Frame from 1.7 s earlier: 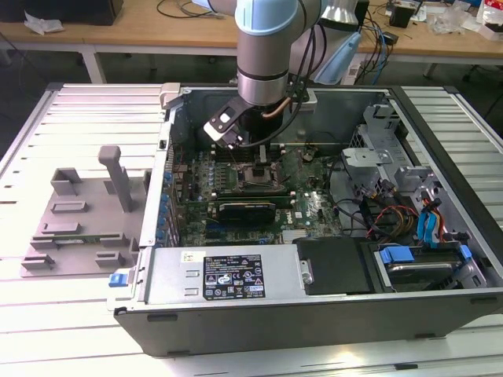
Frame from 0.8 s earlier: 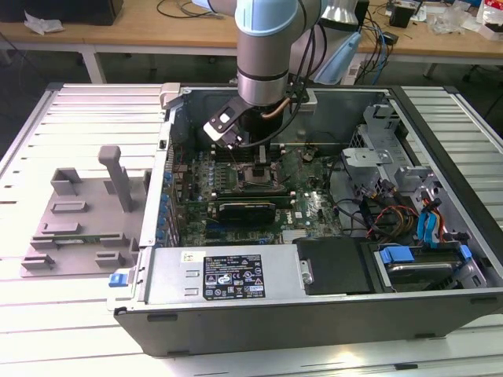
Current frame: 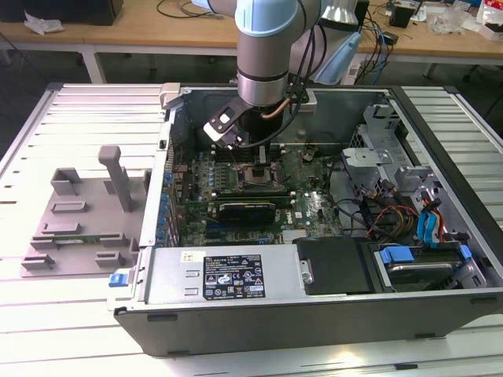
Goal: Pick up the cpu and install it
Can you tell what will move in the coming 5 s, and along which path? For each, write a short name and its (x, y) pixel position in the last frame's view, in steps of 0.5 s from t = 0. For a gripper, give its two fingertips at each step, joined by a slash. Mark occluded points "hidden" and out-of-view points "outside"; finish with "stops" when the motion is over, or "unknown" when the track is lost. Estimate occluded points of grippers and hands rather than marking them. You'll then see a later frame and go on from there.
gripper: (258, 175)/(258, 175) (258, 173)/(258, 173) (258, 175)/(258, 174) (258, 175)/(258, 175) (258, 175)/(258, 175) (258, 174)/(258, 174) (258, 168)/(258, 168) (259, 161)/(259, 161) stops

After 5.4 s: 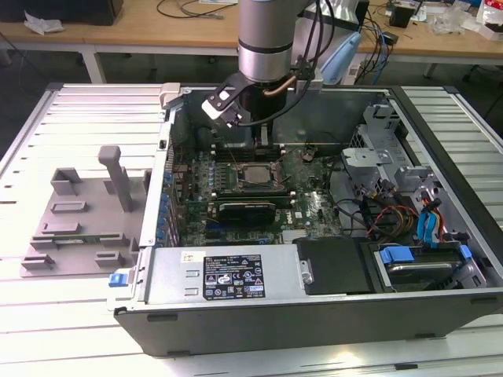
gripper: (259, 160)/(259, 160) (260, 158)/(259, 158) (260, 156)/(260, 156) (260, 152)/(260, 152) (260, 150)/(260, 149) (261, 149)/(260, 149) (262, 149)/(262, 149) (268, 149)/(268, 149) (271, 149)/(271, 149) (274, 149)/(274, 149) (279, 149)/(279, 148)

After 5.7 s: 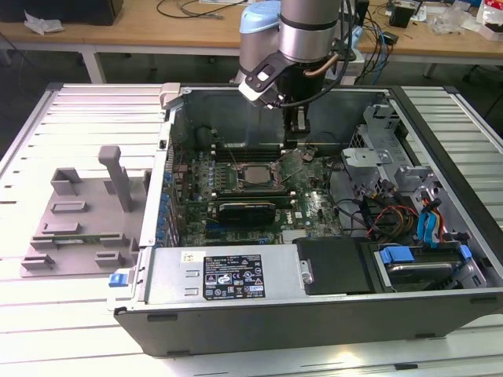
metal CPU socket load plate: (289, 165) (289, 165) (289, 165) (289, 165) (289, 165) (289, 165) (289, 165) (286, 164) (282, 164) (279, 163) (276, 163)
gripper: (289, 148)/(289, 148) (297, 148)/(296, 148) (304, 148)/(304, 148) (307, 149)/(307, 149) (308, 151)/(308, 151) (311, 152)/(311, 152) (311, 156)/(311, 156) (310, 158)/(310, 158) (308, 159)/(308, 159) (297, 159)/(297, 159) (288, 159)/(288, 159)

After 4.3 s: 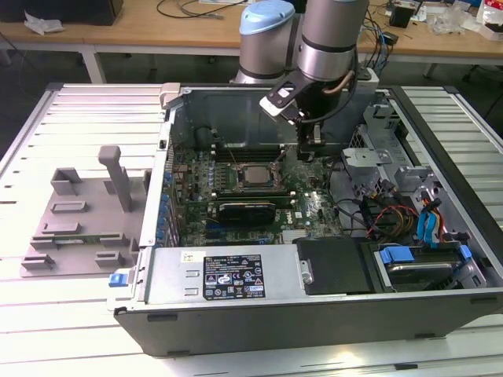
metal CPU socket load plate: (281, 163) (277, 163) (269, 167) (258, 174) stops
gripper: (301, 159)/(301, 159) (292, 159)/(292, 159) (282, 159)/(282, 159) (268, 160)/(268, 160) (260, 161)/(260, 161) stops

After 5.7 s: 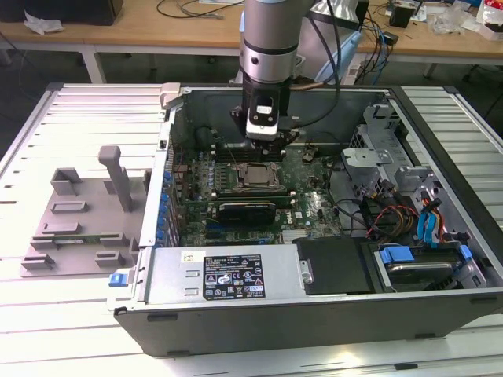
gripper: (261, 161)/(260, 160) (261, 160)/(260, 160) (260, 160)/(260, 160) (260, 161)/(260, 160) (260, 161)/(260, 161) (260, 161)/(259, 161) (260, 162)/(260, 162) (258, 166)/(258, 166) (253, 168)/(253, 168) (250, 170)/(250, 170) (246, 174)/(245, 174)

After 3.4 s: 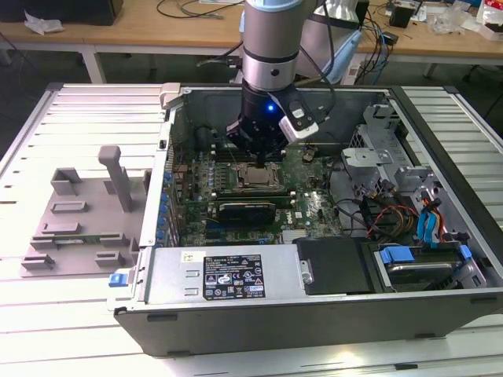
gripper: (259, 166)/(259, 166) (254, 168)/(253, 168) (250, 170)/(250, 170) (246, 173)/(246, 173) (245, 174)/(245, 174) (244, 175)/(244, 175) (243, 177)/(243, 177) (243, 179)/(242, 179) (243, 179)/(242, 179) (243, 178)/(242, 178) (243, 172)/(243, 172)

